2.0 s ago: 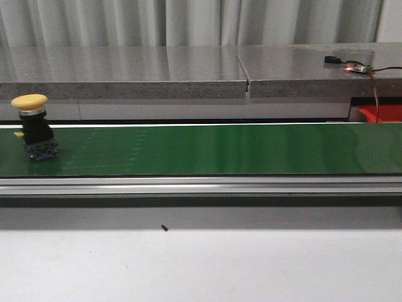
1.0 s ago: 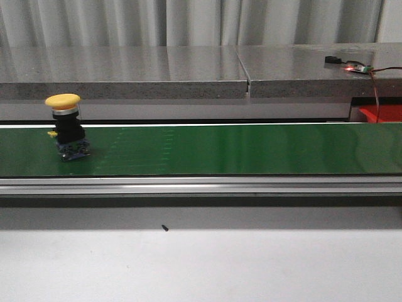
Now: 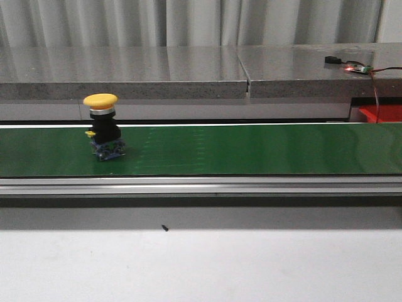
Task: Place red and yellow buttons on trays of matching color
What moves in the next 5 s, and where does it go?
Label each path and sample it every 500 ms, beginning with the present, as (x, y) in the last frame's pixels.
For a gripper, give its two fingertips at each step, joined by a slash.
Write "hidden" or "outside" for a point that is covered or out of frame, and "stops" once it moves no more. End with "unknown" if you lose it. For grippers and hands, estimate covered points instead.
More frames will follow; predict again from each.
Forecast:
yellow push button: (104, 126) (120, 126) (137, 126) (155, 126) (170, 126) (187, 126) (204, 124) (243, 92) (294, 67) hidden hidden
red push button: hidden hidden hidden (2, 129) (12, 128) (27, 128) (45, 128) (60, 127) (75, 127) (91, 127) (108, 127)
robot's right gripper: outside outside outside (313, 23)/(353, 38) (227, 43)/(264, 56) (191, 89)/(224, 96) (188, 115)/(211, 117) (206, 83)/(224, 86) (312, 45)/(332, 50) outside outside

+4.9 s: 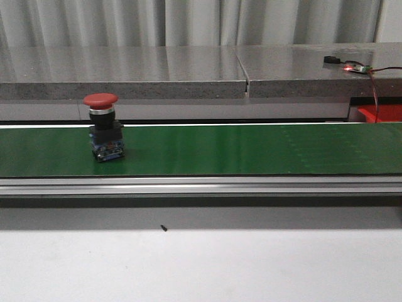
red push button: (104, 127) (121, 127) (137, 127) (155, 126) (172, 126) (190, 126) (208, 126) (221, 126) (233, 125) (245, 123) (262, 103)
robot's right gripper: outside outside outside outside outside outside (384, 67)/outside (297, 85)/(329, 90) (254, 92)/(281, 95) (239, 116)/(261, 117) (240, 107)/(256, 107)

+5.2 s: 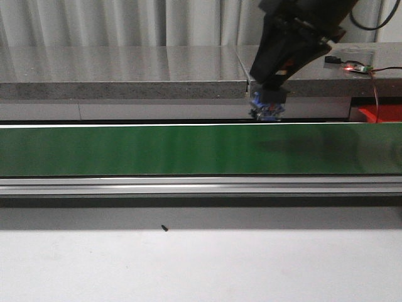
red push button: (271, 89) (391, 50) hidden hidden hidden hidden hidden hidden hidden hidden hidden
robot's right gripper: (259, 80)/(275, 81) (385, 30)/outside outside outside outside outside outside outside outside outside outside

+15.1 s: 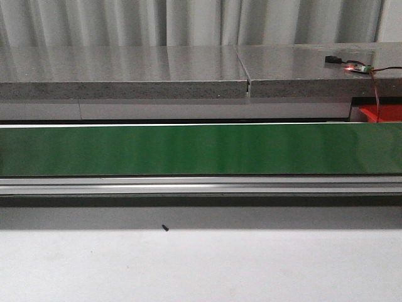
yellow push button: hidden hidden (6, 127) (22, 127) (38, 126) (57, 126) (74, 126) (87, 126) (102, 126) (117, 125) (126, 125)

